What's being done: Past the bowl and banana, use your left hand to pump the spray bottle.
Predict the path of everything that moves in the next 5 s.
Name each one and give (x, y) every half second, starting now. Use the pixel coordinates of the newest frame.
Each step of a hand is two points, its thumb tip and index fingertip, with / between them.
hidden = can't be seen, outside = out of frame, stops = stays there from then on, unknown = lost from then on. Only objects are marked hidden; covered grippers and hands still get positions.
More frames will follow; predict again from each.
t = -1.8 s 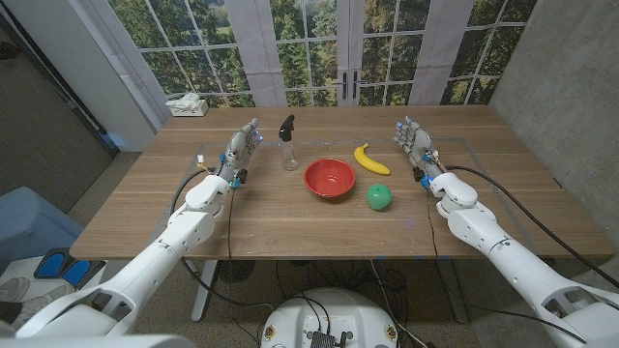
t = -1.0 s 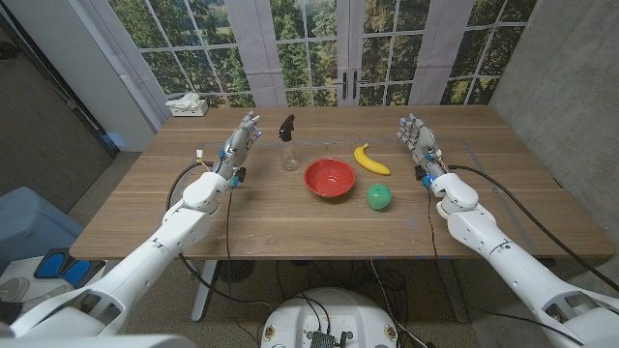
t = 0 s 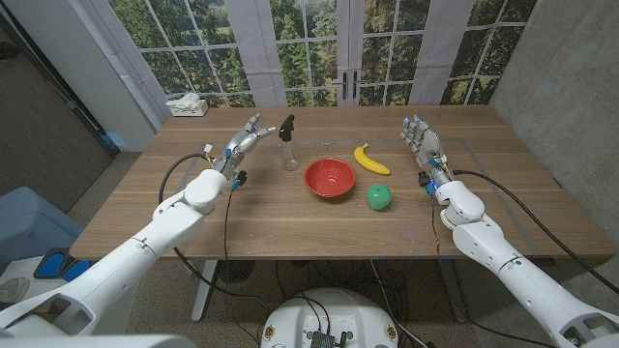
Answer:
left robot hand: (276, 129)/(259, 114) (283, 131)/(262, 113) (288, 136)/(266, 115) (293, 143)/(271, 119) (297, 148)/(275, 122) (301, 150)/(280, 125) (303, 148)/(283, 124) (303, 146)/(286, 120) (303, 146)/(290, 119) (304, 147)/(296, 122) (305, 149)/(302, 126)

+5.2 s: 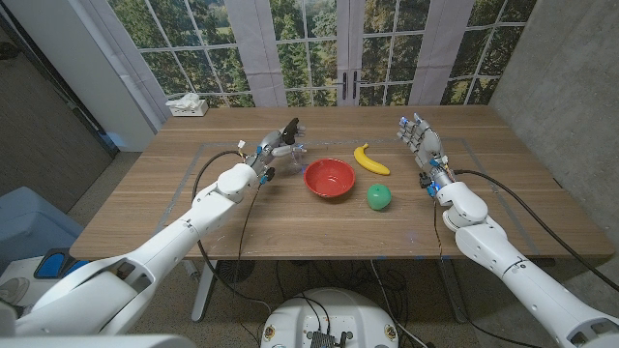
clear spray bottle with black trigger: (293, 146) (287, 150) (285, 151) (284, 151) (283, 150) (280, 148) (278, 145) (275, 144) (273, 147) (272, 150) (275, 154)
left robot hand: (306, 150)/(305, 129) (304, 148)/(304, 132) (302, 147)/(301, 135) (301, 147)/(300, 137) (299, 147)/(298, 138) (297, 145)/(296, 134) (294, 143)/(293, 131) (292, 141)/(290, 129) (291, 144)/(289, 132) (290, 148)/(289, 135) (293, 153)/(292, 139)

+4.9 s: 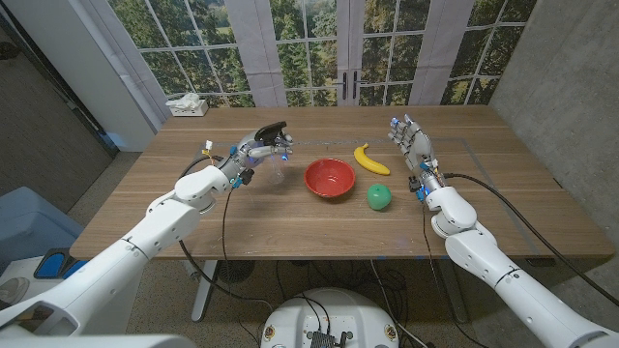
clear spray bottle with black trigger: (274, 154) (280, 157) (287, 158) (290, 158) (287, 158) (282, 157) (277, 155) (277, 154) (281, 155) stops
left robot hand: (292, 152)/(291, 138) (299, 156)/(298, 142) (306, 158)/(307, 144) (309, 159)/(312, 146) (306, 162)/(312, 149) (300, 165)/(308, 152) (294, 166)/(304, 154) (295, 165)/(303, 153) (299, 164)/(303, 151) (301, 164)/(307, 150) (302, 164)/(310, 149)
right robot hand: (405, 115)/(393, 120) (409, 116)/(397, 121) (414, 117)/(401, 122) (418, 119)/(404, 122) stops

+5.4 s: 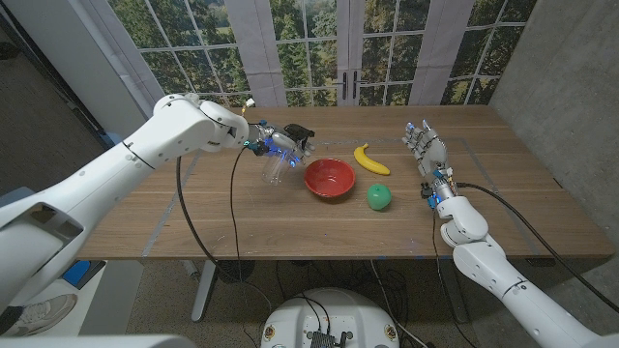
left robot hand: (304, 163)/(312, 148) (303, 163)/(309, 148) (303, 163)/(306, 147) (303, 163)/(304, 147) (302, 164)/(305, 149) (305, 164)/(306, 149) (307, 162)/(307, 147) (308, 159)/(307, 144) (311, 155)/(309, 140) (310, 149)/(310, 131) (310, 144)/(311, 122)

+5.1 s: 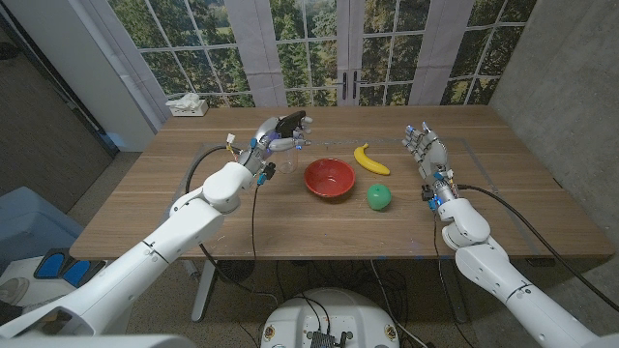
clear spray bottle with black trigger: (289, 143) (282, 143) (274, 144) (265, 145) (256, 149) (254, 153) (254, 157) (255, 160) stops
left robot hand: (309, 143)/(311, 120) (303, 141)/(301, 115) (291, 143)/(285, 115) (280, 144)/(270, 114) (273, 146)/(259, 117) (269, 147)/(255, 122) (265, 146)/(253, 127) (264, 146)/(251, 130) (274, 148)/(251, 129) (275, 138)/(250, 125) (259, 129)/(240, 120)
right robot hand: (424, 123)/(408, 127) (421, 121)/(405, 125) (417, 119)/(402, 124) (413, 118)/(399, 123) (410, 116)/(396, 121) stops

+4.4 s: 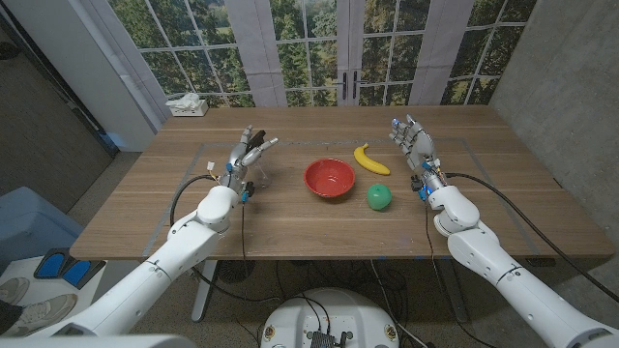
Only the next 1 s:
left robot hand: (278, 139)/(251, 126) (262, 131)/(242, 121) (247, 122)/(232, 117)

